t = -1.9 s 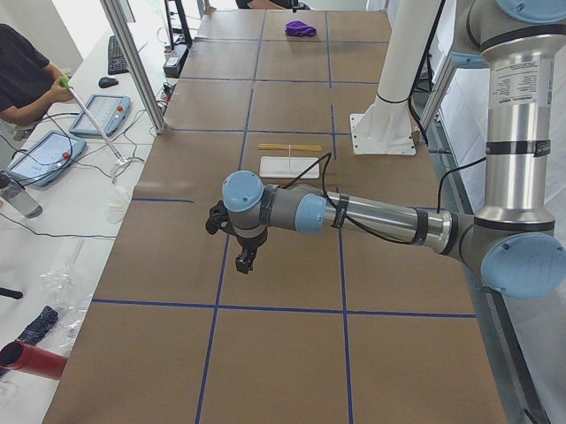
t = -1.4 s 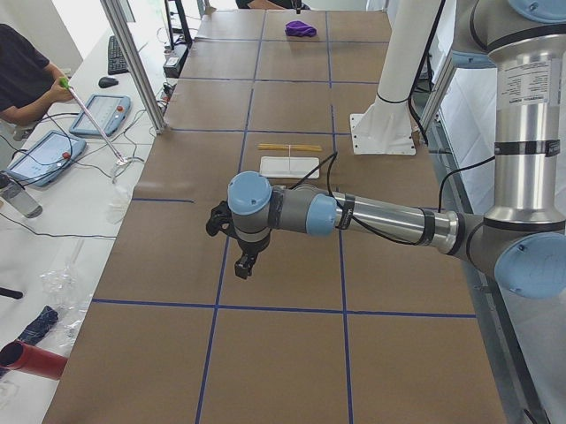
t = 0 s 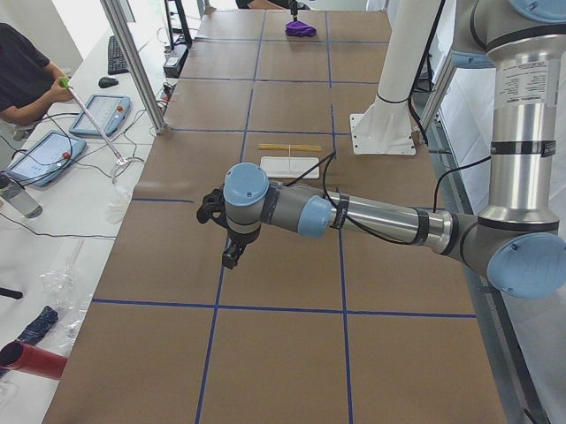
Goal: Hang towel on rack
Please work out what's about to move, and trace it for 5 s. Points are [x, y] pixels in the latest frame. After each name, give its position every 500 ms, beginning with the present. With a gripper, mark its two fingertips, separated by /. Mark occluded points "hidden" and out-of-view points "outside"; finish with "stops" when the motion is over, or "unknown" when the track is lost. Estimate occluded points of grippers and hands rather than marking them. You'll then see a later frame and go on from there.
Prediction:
purple towel: [301, 29] [301, 29] [301, 29] [301, 29] [295, 29] [287, 29] [285, 41] [285, 57] [285, 70] stops
left gripper: [227, 268]/[233, 264] [227, 267]/[232, 263] [226, 267]/[231, 263] [226, 266]/[231, 263] [226, 265]/[231, 261] [227, 264]/[232, 260] [230, 240]/[235, 236] [233, 207]/[237, 204] [237, 171]/[242, 169] [245, 127]/[251, 125] [258, 102]/[265, 101]
right gripper: [294, 20]/[297, 20] [286, 25]/[289, 25] [284, 27]/[287, 27] [286, 26]/[289, 26] [285, 19]/[287, 19] [282, 10]/[285, 10] [280, 13]/[283, 13] [279, 22]/[281, 22] [278, 29]/[281, 29] [279, 33]/[282, 33] [279, 34]/[282, 34]

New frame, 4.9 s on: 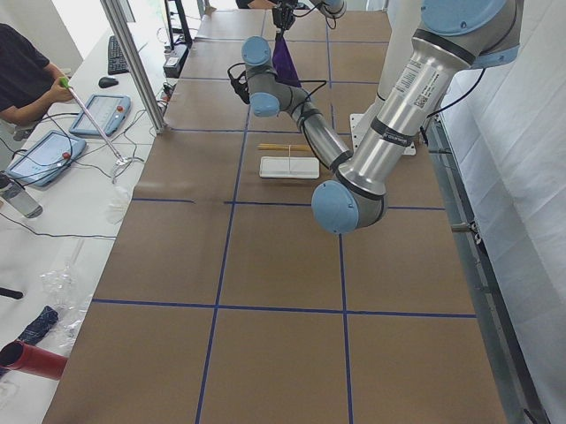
purple towel: [286, 73] [285, 74] [285, 76] [284, 84] [284, 92] [285, 103] [286, 124] [284, 139] [282, 151] [281, 156] [281, 158]
left gripper: [256, 104]/[262, 102] [264, 98]/[272, 96] [271, 94]/[278, 92] [272, 93]/[278, 92] [273, 93]/[278, 92] [276, 97]/[279, 96] [279, 113]/[283, 112] [278, 141]/[282, 140] [278, 164]/[281, 163] [278, 170]/[282, 169] [274, 173]/[281, 172]
right gripper: [279, 34]/[282, 34] [279, 34]/[282, 34] [279, 34]/[282, 34] [279, 38]/[284, 38] [279, 41]/[286, 42] [278, 44]/[287, 46] [273, 42]/[285, 48] [273, 42]/[284, 47] [272, 42]/[284, 46] stops

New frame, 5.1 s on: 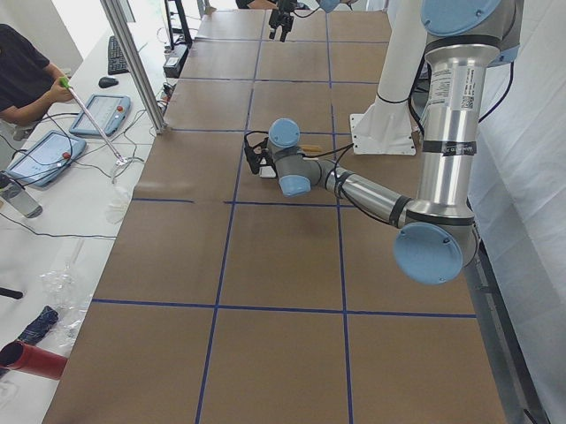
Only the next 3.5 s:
left gripper: [272, 174]/[281, 172] [251, 220]/[257, 218] [231, 266]/[235, 263] [210, 310]/[215, 307] [233, 307]/[238, 304] [235, 304]/[240, 300] [232, 300]/[238, 297] [229, 297]/[235, 293]

